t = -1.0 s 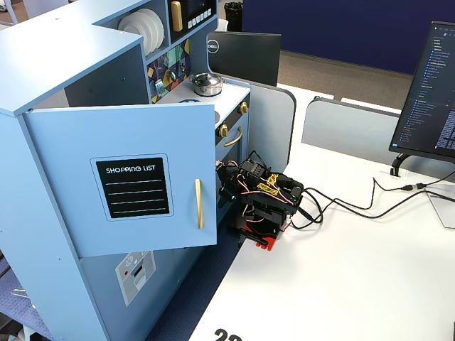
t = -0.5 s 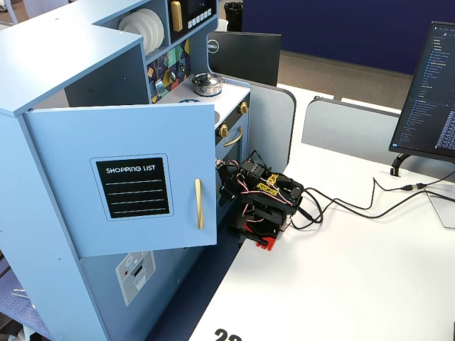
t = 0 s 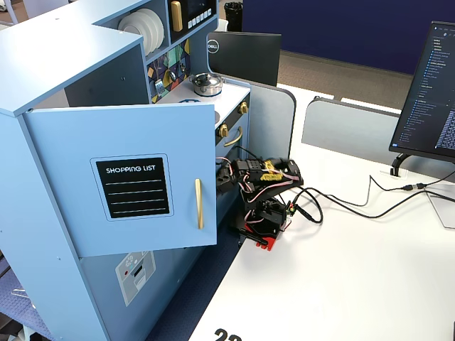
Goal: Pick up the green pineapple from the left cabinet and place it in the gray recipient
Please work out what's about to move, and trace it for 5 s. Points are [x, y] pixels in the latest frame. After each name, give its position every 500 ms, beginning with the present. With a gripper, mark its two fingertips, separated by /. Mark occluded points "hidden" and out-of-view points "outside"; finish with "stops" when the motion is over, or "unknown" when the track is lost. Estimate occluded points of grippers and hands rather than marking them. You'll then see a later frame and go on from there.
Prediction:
green toy pineapple: hidden hidden hidden hidden hidden hidden hidden hidden [198, 87] [168, 99] hidden
black robot gripper: [192, 200]/[191, 203] [178, 182]/[178, 189] [166, 175]/[166, 189] [154, 172]/[154, 188] [146, 174]/[146, 188] [141, 178]/[141, 188] [150, 171]/[150, 181] [177, 122]/[175, 131] [190, 91]/[184, 100] [165, 100]/[161, 109] [175, 112]/[166, 125]

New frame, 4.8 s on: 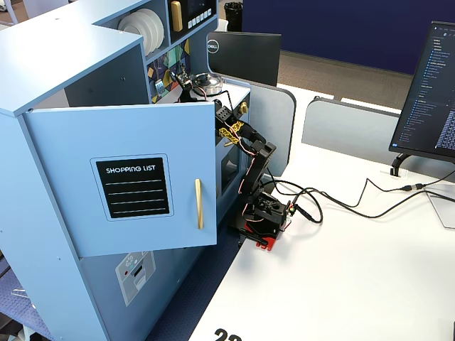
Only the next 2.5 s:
black robot gripper: [164, 104]/[154, 119] [192, 124]/[184, 135] [212, 199]/[208, 200] [215, 201]/[212, 201] [218, 204]/[215, 203] [220, 206]/[218, 205]

